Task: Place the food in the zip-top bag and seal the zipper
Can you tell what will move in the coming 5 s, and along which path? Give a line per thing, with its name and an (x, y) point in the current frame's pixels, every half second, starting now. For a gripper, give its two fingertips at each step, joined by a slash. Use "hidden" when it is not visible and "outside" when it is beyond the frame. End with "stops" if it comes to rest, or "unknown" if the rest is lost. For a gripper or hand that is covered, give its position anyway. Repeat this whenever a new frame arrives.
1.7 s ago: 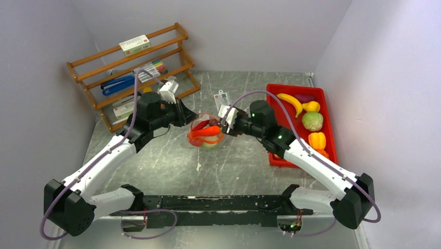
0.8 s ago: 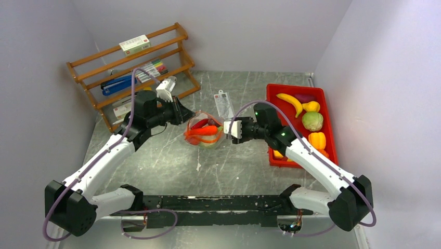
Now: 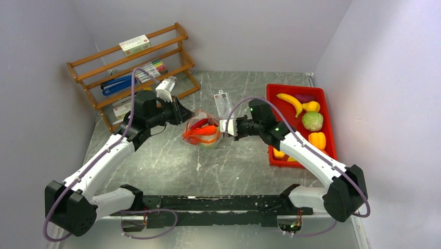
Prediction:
clear zip-top bag of toy food with orange zipper: (203, 129) (205, 134) (207, 138) stops
robot's left gripper: (193, 113)/(194, 113) (181, 102)/(188, 105) (194, 113)/(199, 126) (207, 116)/(209, 127) (210, 114)/(212, 125) (212, 117)/(213, 123) (212, 119)/(213, 122) (212, 120)/(213, 122) stops
robot's right gripper: (226, 127)/(226, 126) (217, 121)/(217, 120) (213, 125)/(213, 124) (212, 124)/(212, 123) (211, 123)/(211, 123) (210, 123)/(210, 122) (210, 122)/(210, 121) (209, 123)/(209, 122) (212, 124)/(212, 123) (213, 126)/(214, 121) (209, 128)/(209, 120)

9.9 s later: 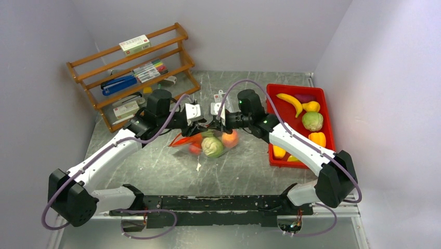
clear zip-top bag of toy food with orange zipper: (207, 142) (209, 141) (210, 141) (210, 141) (211, 142) (211, 142) (210, 140) (210, 138) (214, 135) (220, 131) (222, 128)
robot's left gripper: (207, 122)/(208, 129) (207, 126)/(207, 128) (205, 128)/(205, 129) (203, 130)/(203, 132) (201, 133)/(202, 135) (201, 133)/(201, 135) (201, 130)/(202, 132) (199, 128)/(199, 130) (196, 129)/(196, 131) (193, 131)/(194, 133) (190, 131)/(191, 133)
robot's right gripper: (206, 128)/(206, 127) (209, 127)/(209, 126) (212, 125)/(212, 124) (221, 120)/(222, 119) (208, 135)/(208, 124) (207, 130)/(207, 129) (212, 124)/(212, 124) (215, 119)/(215, 118) (220, 113)/(221, 112) (230, 107)/(230, 106) (233, 105)/(233, 104)

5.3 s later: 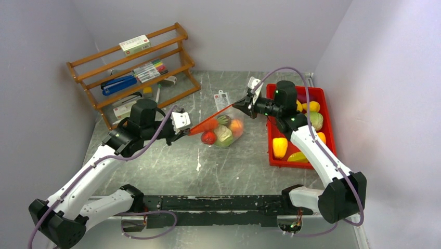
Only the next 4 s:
clear zip-top bag of toy food with orange zipper: (220, 127) (220, 128) (218, 111) (217, 110) (199, 95) (192, 137) (196, 148) (198, 155) (198, 155)
robot's left gripper: (189, 130)/(190, 132) (189, 131)/(190, 133) (191, 85)/(192, 87) (192, 102)/(193, 103) (174, 89)/(176, 91) (174, 134)/(178, 140) (183, 130)/(190, 147) (163, 106)/(183, 115) (147, 107)/(169, 109)
robot's right gripper: (234, 104)/(234, 103) (235, 106)/(236, 105) (238, 72)/(239, 72) (236, 91)/(236, 90) (213, 92)/(213, 91) (213, 127)/(214, 120) (216, 135)/(220, 117) (224, 112)/(240, 104) (245, 104)/(266, 105)

